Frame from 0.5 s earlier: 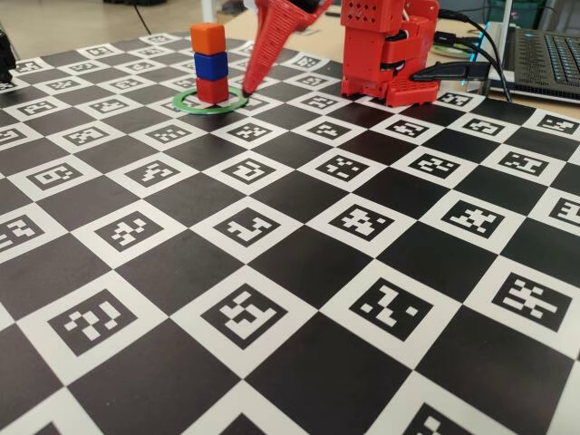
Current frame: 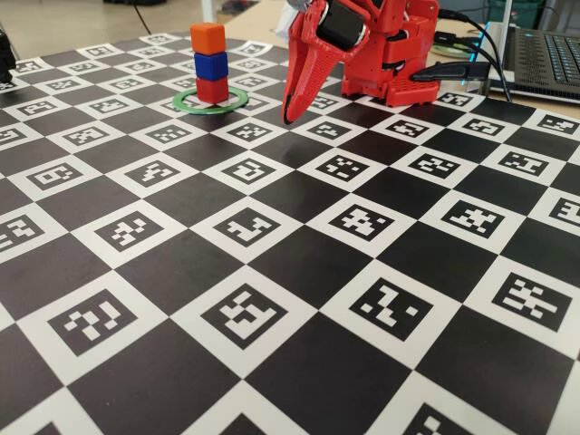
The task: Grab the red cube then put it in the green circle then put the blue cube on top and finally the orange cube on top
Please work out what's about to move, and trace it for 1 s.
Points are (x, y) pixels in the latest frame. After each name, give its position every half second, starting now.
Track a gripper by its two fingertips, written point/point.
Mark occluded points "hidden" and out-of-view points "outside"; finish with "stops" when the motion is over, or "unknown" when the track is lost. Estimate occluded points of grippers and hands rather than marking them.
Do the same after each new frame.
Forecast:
red robot gripper: (288, 124)/(285, 121) (300, 117)/(295, 112) (310, 119)/(304, 113)

